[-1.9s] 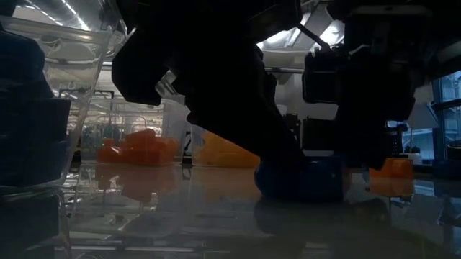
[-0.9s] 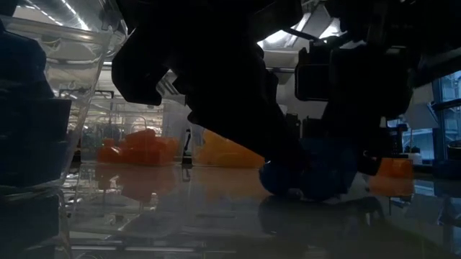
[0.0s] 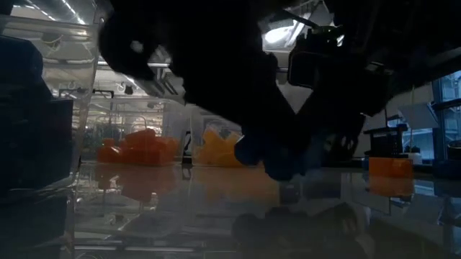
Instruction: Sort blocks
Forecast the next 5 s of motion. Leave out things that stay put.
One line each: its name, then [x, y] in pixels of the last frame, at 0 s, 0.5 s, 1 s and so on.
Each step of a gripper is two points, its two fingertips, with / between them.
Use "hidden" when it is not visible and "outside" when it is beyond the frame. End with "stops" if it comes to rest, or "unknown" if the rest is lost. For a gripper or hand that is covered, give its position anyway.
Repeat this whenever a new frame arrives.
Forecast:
blue block: [279, 153] [252, 94] hidden hidden hidden [21, 13] [34, 33] [42, 45] stops
robot's left gripper: [303, 143]/[301, 145] [240, 10]/[233, 1] outside outside outside outside outside outside [92, 1]/outside outside outside
robot's right gripper: [296, 129]/[295, 130] [259, 70]/[259, 71] outside outside outside outside outside [319, 74]/[296, 74] [393, 114]/[370, 113] [400, 143]/[398, 141] [403, 160]/[406, 156]

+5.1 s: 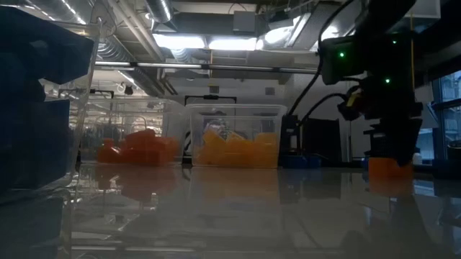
robot's right gripper: [401, 164]/[405, 161] [394, 170]/[400, 166] [416, 169]/[421, 166] [386, 150]/[377, 144] [379, 151]/[369, 145] [374, 151]/[380, 148] [375, 152]/[389, 149] [379, 156]/[398, 153] [374, 164]/[394, 162] [371, 164]/[393, 162] [381, 176]/[405, 174]

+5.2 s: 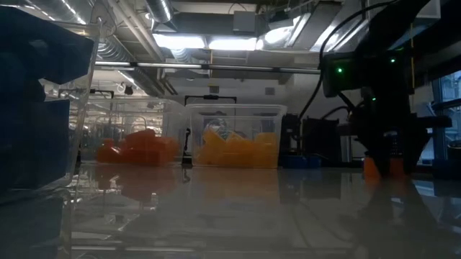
orange block: [388, 168] [365, 164] [343, 159] [289, 106] [250, 54] [251, 39] [252, 32] [253, 24] [246, 26] [216, 14] [183, 10]
robot's left gripper: outside outside [100, 6]/[93, 4] outside outside outside [243, 25]/[238, 28] [245, 26]/[240, 32] [241, 33]/[241, 33] [237, 10]/[237, 10] [179, 7]/[179, 7]
robot's right gripper: [381, 176]/[403, 173] [380, 173]/[391, 172] [361, 172]/[370, 172] [261, 110]/[266, 117] [247, 64]/[248, 71] [256, 49]/[252, 55] [264, 40]/[256, 47] [265, 32]/[257, 40] [263, 27]/[255, 36] [255, 33]/[250, 42] [254, 39]/[250, 49]

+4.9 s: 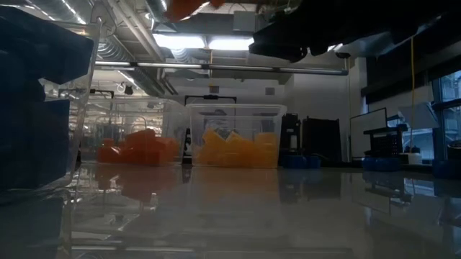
orange block: [193, 4] [142, 32] [130, 60] [129, 84] [129, 99] [117, 124] [102, 153] stops
robot's left gripper: outside [145, 32]/[145, 32] [135, 61]/[135, 61] [133, 87]/[133, 87] [132, 100]/[133, 101] [132, 103]/[132, 104] [132, 98]/[134, 105] [123, 64]/[130, 64] [114, 69]/[118, 63] [137, 52]/[137, 43] [136, 50]/[136, 41]
robot's right gripper: [254, 39]/[249, 48] [255, 40]/[250, 49] [254, 41]/[250, 50] [254, 41]/[250, 50] [254, 41]/[250, 50] [257, 49]/[252, 57] [257, 51]/[252, 58] [285, 70]/[282, 73] [329, 117]/[333, 117] [358, 134]/[368, 132] [372, 152]/[382, 149]

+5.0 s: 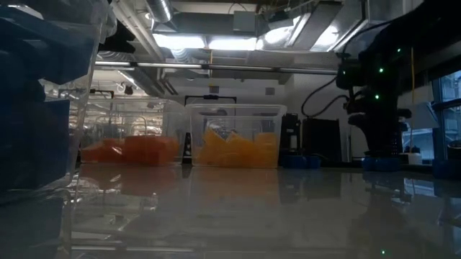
blue block: [382, 164] [382, 164] [378, 164] [369, 165] [358, 166] [340, 167] [331, 166] [330, 165] [317, 165] [305, 163] [278, 135]
robot's right gripper: [371, 151]/[381, 148] [371, 156]/[381, 155] [372, 167]/[382, 166] [366, 167]/[374, 168] [358, 166]/[362, 169] [314, 141]/[315, 153] [317, 149]/[311, 153] [336, 160]/[326, 160] [325, 172]/[315, 170] [311, 167]/[304, 167] [279, 136]/[274, 141]

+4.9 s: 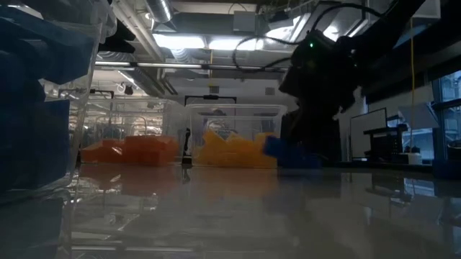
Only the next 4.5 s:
blue block: [42, 45] [42, 45] [42, 48] [42, 52] [42, 56] [41, 62] stops
blue block: [285, 151] [230, 33] [157, 26] [84, 20] [23, 17] [10, 28] stops
robot's right gripper: [285, 144]/[280, 148] [236, 28]/[230, 41] outside outside outside outside [343, 101]/[314, 100] [418, 132]/[392, 131] [441, 150]/[431, 147] [423, 150]/[422, 147]

